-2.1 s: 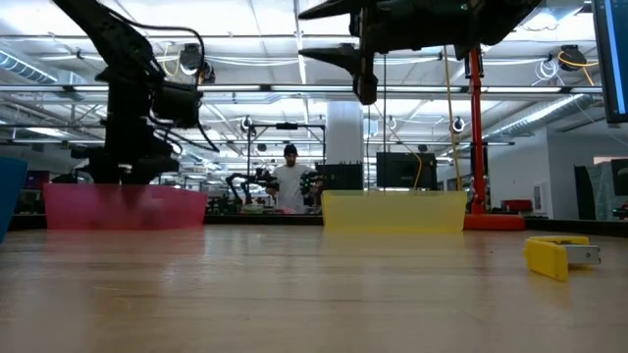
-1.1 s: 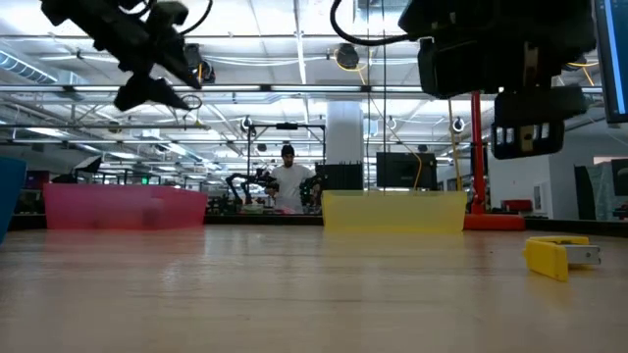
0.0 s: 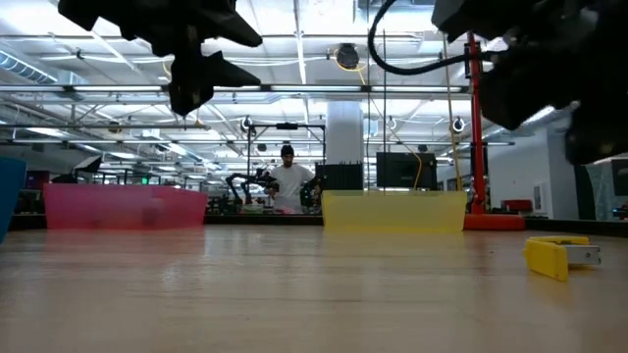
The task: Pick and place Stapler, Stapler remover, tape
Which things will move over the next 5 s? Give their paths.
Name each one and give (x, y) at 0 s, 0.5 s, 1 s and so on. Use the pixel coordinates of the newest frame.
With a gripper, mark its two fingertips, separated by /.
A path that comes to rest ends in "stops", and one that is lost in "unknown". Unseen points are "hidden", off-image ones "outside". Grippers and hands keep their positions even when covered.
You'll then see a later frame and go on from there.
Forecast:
small green staple remover: hidden hidden hidden hidden hidden hidden hidden hidden hidden (623, 246) (467, 128)
robot's left gripper: (258, 82)/(261, 46) (265, 90)/(269, 61) (260, 91)/(261, 63) (261, 95)/(261, 70) (264, 97)/(262, 73) (264, 97)/(262, 73) (265, 97)/(263, 74) (266, 97)/(265, 75) (267, 97)/(266, 76) (269, 95)/(268, 73) (277, 52)/(268, 17)
robot's right gripper: outside outside outside outside outside outside outside outside outside outside (444, 134)/(450, 142)

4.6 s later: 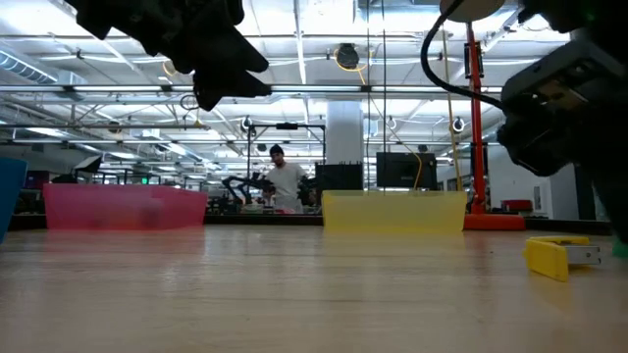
small green staple remover: (623, 246) (428, 98) (338, 38) (329, 34) (328, 30) (329, 26) (329, 22) (320, 26) hidden hidden hidden
robot's left gripper: (270, 91)/(268, 68) (277, 43)/(268, 7) (296, 24)/outside (303, 39)/(304, 3) (331, 35)/outside (347, 32)/(349, 9) (348, 19)/(348, 8) (337, 34)/(338, 22) (205, 142)/(209, 138) (105, 172)/(111, 174) (80, 192)/(86, 194)
robot's right gripper: outside (395, 97)/(399, 105) (330, 43)/(331, 50) (324, 24)/(324, 31) (325, 28)/(325, 36) (325, 27)/(325, 35) (325, 25)/(325, 34) (334, 41)/(336, 73) (337, 43)/(341, 80) stops

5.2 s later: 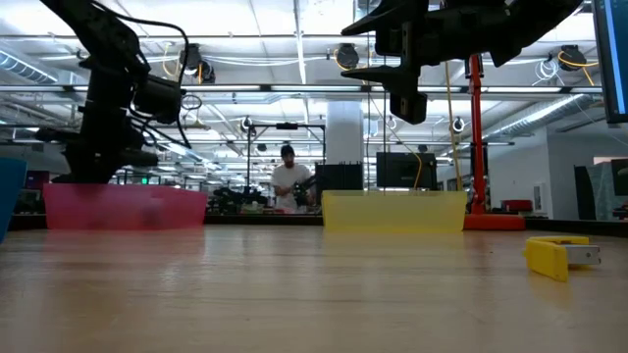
robot's left gripper: (83, 197)/(89, 199) (77, 211)/(85, 214) (75, 211)/(90, 216) (75, 203)/(101, 210) (142, 152)/(164, 150) (223, 101)/(233, 78) (286, 86)/(286, 55) (340, 100)/(344, 62) (339, 120)/(348, 78) (315, 130)/(325, 82) (270, 107)/(263, 67)
robot's right gripper: (336, 42)/(340, 77) (336, 43)/(340, 76) (336, 43)/(340, 76) (338, 41)/(340, 74) (430, 18)/(417, 65) (509, 108)/(492, 147) (549, 137)/(529, 172) (550, 79)/(523, 118) (501, 28)/(488, 75) (508, 24)/(490, 74) (490, 8)/(481, 60)

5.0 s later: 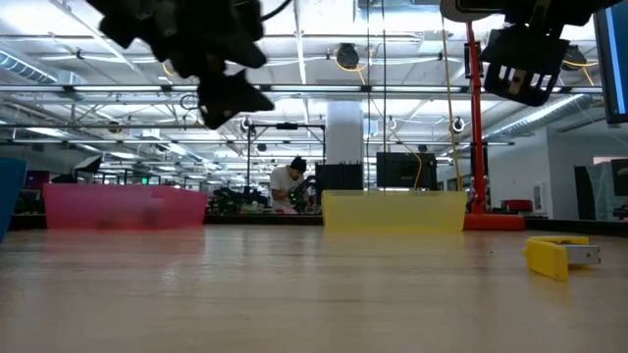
robot's left gripper: (270, 107)/(263, 67) (199, 100)/(181, 61) (195, 95)/(173, 56) (193, 93)/(169, 55) (194, 93)/(170, 55) (194, 93)/(170, 56) (197, 94)/(173, 57) (197, 93)/(174, 56) (197, 93)/(174, 56) stops
robot's right gripper: (490, 8)/(481, 60) (444, 6)/(456, 71) (475, 132)/(512, 192) (487, 177)/(526, 224) (474, 189)/(513, 230) (494, 208)/(531, 243) (519, 252)/(561, 292) (577, 260)/(606, 292) (573, 248)/(589, 265) (558, 183)/(569, 201) (546, 140)/(547, 162)

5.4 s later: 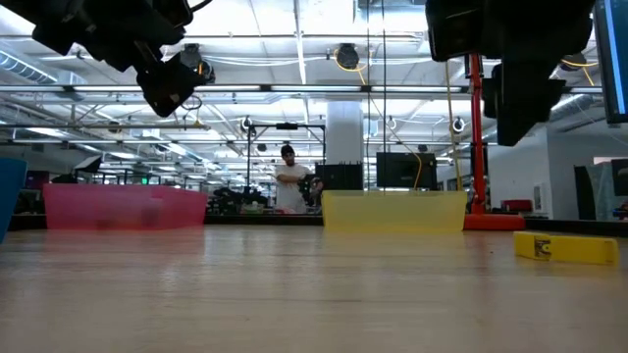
yellow stapler: (566, 248) (566, 248) (566, 248) (566, 248) (566, 248) (571, 248) (580, 249) (584, 249) (583, 249) (576, 248) (554, 247)
robot's left gripper: (203, 82)/(182, 42) (211, 84)/(195, 45) (211, 86)/(197, 46) (216, 90)/(206, 53) stops
robot's right gripper: (501, 118)/(500, 147) (521, 142)/(505, 160) (594, 128)/(512, 160) outside/(512, 184) (624, 208)/(499, 216) outside/(509, 267) (626, 286)/(511, 267) outside/(533, 273) outside/(567, 285) outside/(575, 284) outside/(585, 287)

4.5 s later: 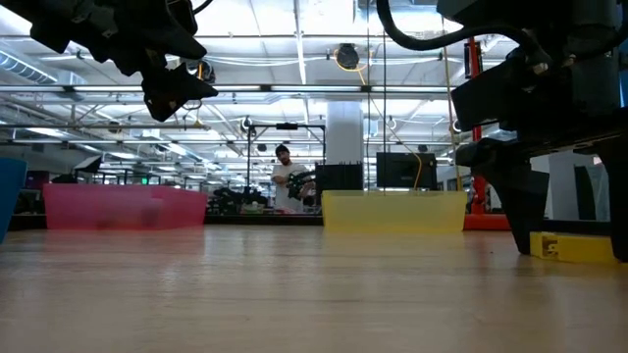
yellow stapler: (576, 248) (554, 247) (537, 245) (516, 235) (433, 166) (313, 28) hidden (286, 4) stops
robot's left gripper: (215, 92)/(206, 56) (215, 92)/(206, 56) (215, 92)/(206, 56) (218, 87)/(208, 50) (236, 39)/outside (246, 16)/outside (250, 24)/outside (291, 14)/outside (298, 13)/outside (298, 19)/outside (298, 14)/outside
robot's right gripper: outside/(575, 284) outside/(585, 287) (624, 302)/(596, 293) (602, 297)/(590, 293) (441, 183)/(439, 187) (294, 15)/(295, 26) outside/(283, 4) (278, 9)/(279, 19) stops

